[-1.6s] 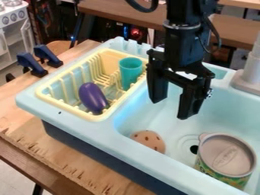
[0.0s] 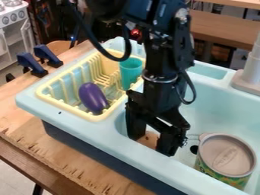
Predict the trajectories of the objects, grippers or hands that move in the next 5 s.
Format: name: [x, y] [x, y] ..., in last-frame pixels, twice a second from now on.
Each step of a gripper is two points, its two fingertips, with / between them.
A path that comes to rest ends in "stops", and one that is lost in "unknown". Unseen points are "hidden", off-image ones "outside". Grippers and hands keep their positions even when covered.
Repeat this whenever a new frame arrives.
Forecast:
tan spotted toy potato: [148, 144] [150, 144] [158, 138] [188, 122] [201, 112] [184, 115] [203, 121] [215, 125] [217, 128] [222, 131] [225, 132]
black robot gripper: [136, 138]/[165, 155] [141, 141]/[165, 156] [151, 139]/[170, 151] [181, 124]/[200, 136] [193, 114]/[212, 124] [176, 116]/[194, 125] [192, 121]/[214, 132] [198, 122]/[230, 136] [194, 112]/[229, 127] [192, 91]/[229, 106] [191, 81]/[228, 99]

